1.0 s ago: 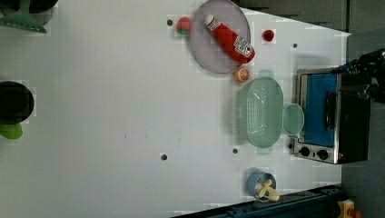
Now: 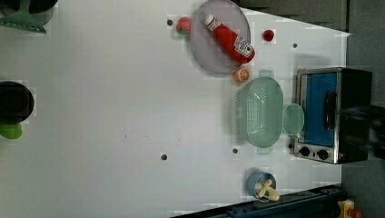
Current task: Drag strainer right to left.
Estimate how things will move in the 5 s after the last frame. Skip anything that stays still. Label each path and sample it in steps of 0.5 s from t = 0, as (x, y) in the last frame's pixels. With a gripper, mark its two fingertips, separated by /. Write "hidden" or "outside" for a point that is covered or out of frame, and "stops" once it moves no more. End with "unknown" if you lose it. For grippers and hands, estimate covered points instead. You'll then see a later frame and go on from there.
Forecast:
green oval strainer: (259, 113) (259, 113) (259, 113) (257, 112) (250, 112) (239, 116) (229, 114) (213, 112) (196, 112) (177, 112) (162, 112)
black two-finger gripper: (337, 113)/(343, 139) (279, 111)/(286, 136) (248, 101)/(252, 125) (247, 103)/(248, 128) (240, 102)/(240, 128) (226, 107)/(226, 135) (216, 101)/(216, 130) (199, 99)/(200, 130) (179, 99)/(181, 132) (157, 99)/(158, 131) (139, 98)/(140, 130)

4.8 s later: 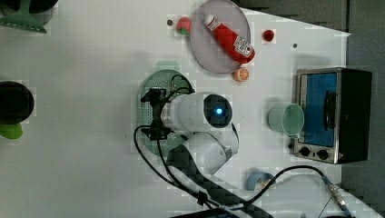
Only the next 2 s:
green oval strainer: (165, 112) (158, 112) (151, 113) stops
black two-finger gripper: (143, 99)/(144, 130) (133, 98)/(134, 130) (124, 98)/(125, 130) (135, 108)/(142, 140) (203, 82)/(216, 116)

